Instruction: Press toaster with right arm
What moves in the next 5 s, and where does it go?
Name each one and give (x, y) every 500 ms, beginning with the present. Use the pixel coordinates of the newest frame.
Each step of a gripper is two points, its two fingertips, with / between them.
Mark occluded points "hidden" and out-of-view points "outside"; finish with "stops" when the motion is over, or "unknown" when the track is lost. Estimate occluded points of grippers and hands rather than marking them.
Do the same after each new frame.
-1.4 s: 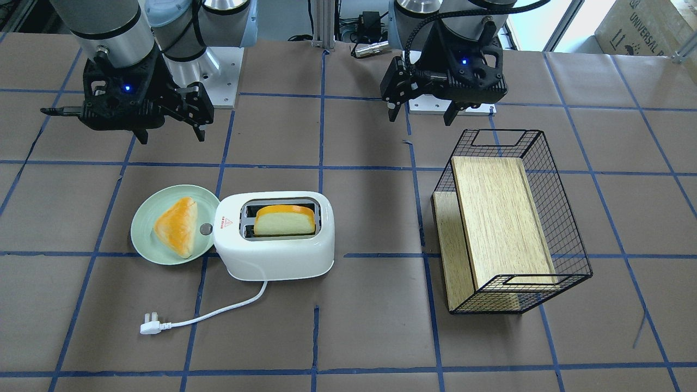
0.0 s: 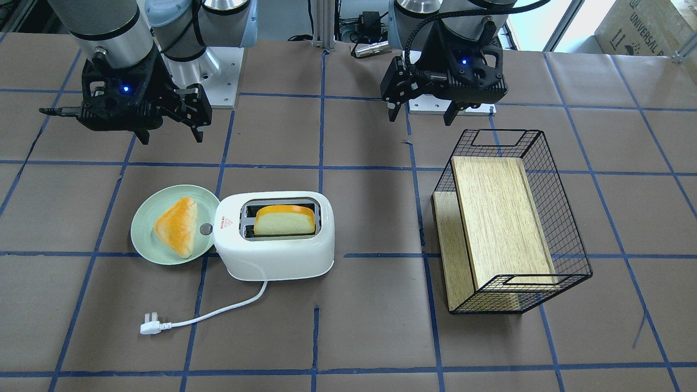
bread slice with orange crust: (284, 224) (284, 224) (284, 224) (284, 224) (284, 225) (284, 226) (284, 228) (283, 232) (283, 236) stops
left gripper: (145, 144)/(199, 142) (159, 162)/(196, 160) (173, 180)/(193, 179) (186, 198)/(191, 197) (192, 210)/(196, 209) (197, 221)/(201, 220) (201, 230)/(205, 230) (202, 236)/(206, 236) (203, 241)/(207, 241) stops

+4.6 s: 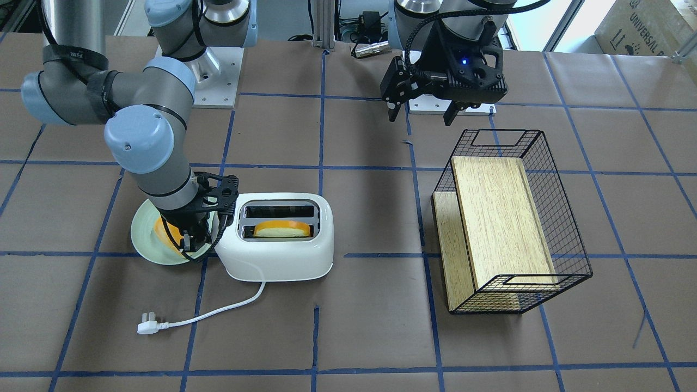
bread slice with orange crust: (282, 240) (282, 240) (282, 240) (282, 235) (283, 226) stops
left gripper: (204, 244)/(208, 244) (204, 244)/(208, 244) (205, 244)/(209, 244) (202, 236)/(206, 236) (196, 221)/(201, 221) (189, 201)/(193, 201) (181, 182)/(189, 181) (175, 162)/(186, 161) (168, 142)/(182, 141) (158, 141)/(187, 139) (148, 143)/(193, 140)

